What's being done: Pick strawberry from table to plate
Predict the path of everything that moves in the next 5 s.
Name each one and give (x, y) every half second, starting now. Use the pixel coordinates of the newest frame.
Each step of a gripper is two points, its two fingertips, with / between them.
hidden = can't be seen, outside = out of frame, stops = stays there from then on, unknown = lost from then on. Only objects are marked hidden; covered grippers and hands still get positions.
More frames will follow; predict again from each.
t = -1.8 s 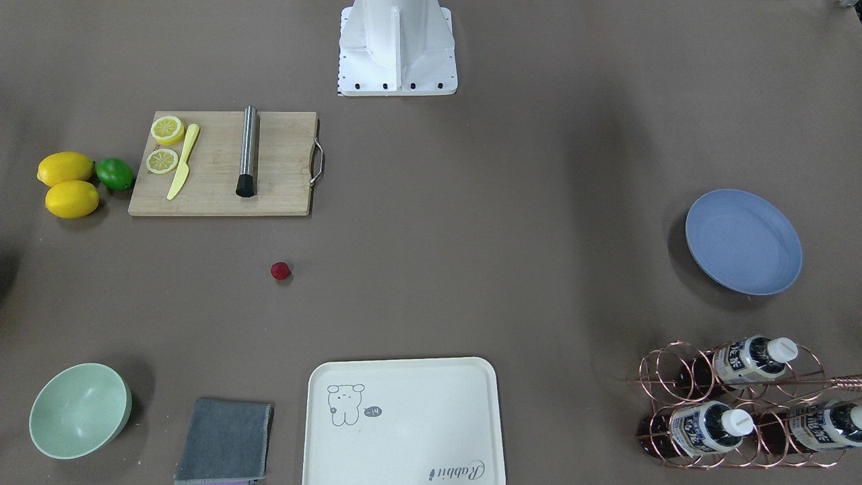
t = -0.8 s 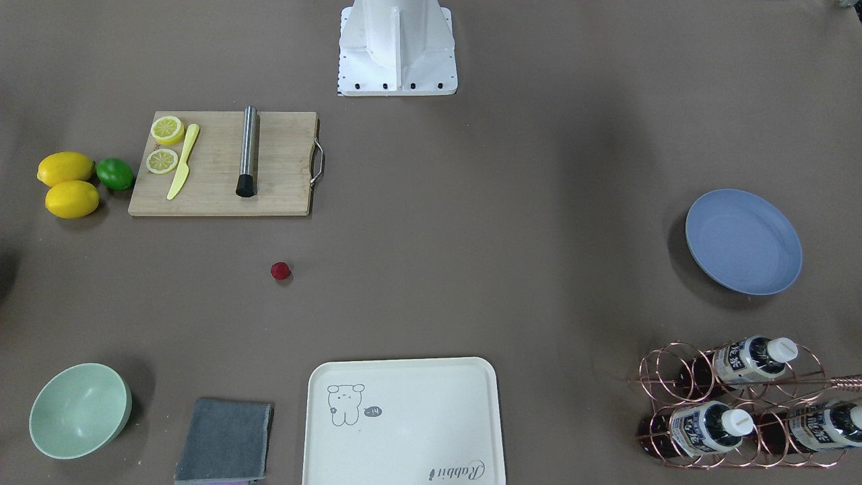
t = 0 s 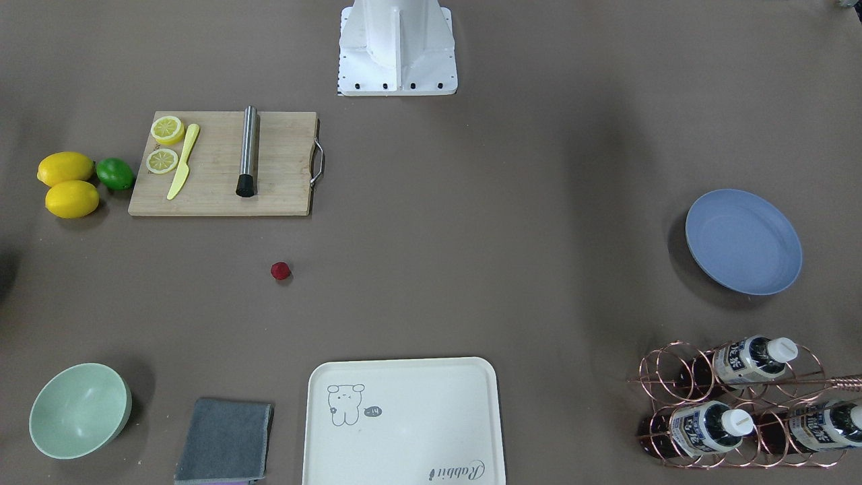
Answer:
blue plate: (743, 241) (743, 241) (743, 241) (743, 241) (743, 241) (738, 241) (733, 240) (714, 235) (655, 219) (594, 203) (488, 203)
robot's left gripper: outside outside outside outside/(852, 218) (835, 248)/(792, 240) (816, 254)/(778, 246) (801, 254)/(784, 250) (774, 248)/(772, 247) (751, 239)/(750, 238) (656, 205)/(655, 205) (531, 196)/(529, 196)
robot's right gripper: outside outside outside outside outside outside outside outside (14, 219)/outside (142, 235)/(87, 241) (219, 232)/(167, 234)

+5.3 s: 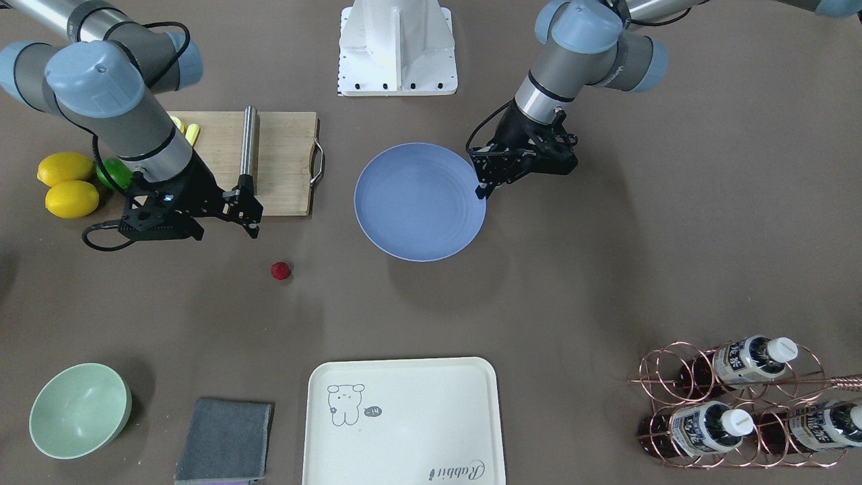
blue plate: (420, 202) (407, 195) (400, 198) stops
red strawberry: (280, 271) (280, 271) (280, 271) (280, 271) (280, 271) (278, 268) (292, 257) (330, 233) (367, 209) (395, 194) (403, 197)
robot's left gripper: (483, 195)/(481, 195) (466, 188)/(464, 188) (461, 188)/(457, 188) (496, 206)/(464, 204) (515, 213)/(473, 209) (520, 215)/(477, 212) (568, 238)/(521, 232) (644, 242)/(596, 234) (704, 225)/(659, 215) (712, 222)/(667, 213) (715, 224)/(670, 215)
robot's right gripper: (255, 236)/(204, 238) (291, 256)/(241, 256) (293, 262)/(243, 261) (299, 273)/(251, 272) (302, 274)/(258, 274) (290, 273)/(274, 273) (297, 258)/(280, 257) (359, 217)/(342, 216) (393, 187)/(378, 188) (401, 198)/(386, 198) (416, 191)/(378, 193)

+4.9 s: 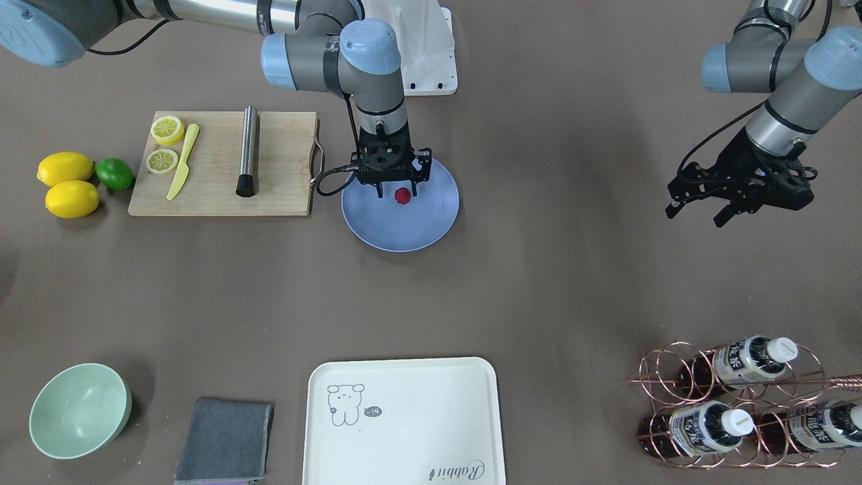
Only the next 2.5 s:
robot's left gripper: (715, 223)/(670, 215) (729, 222)/(684, 213) (827, 206)/(776, 195) outside outside outside
robot's right gripper: (412, 194)/(383, 196) (382, 170)/(330, 169) (200, 176)/(138, 178) outside outside outside

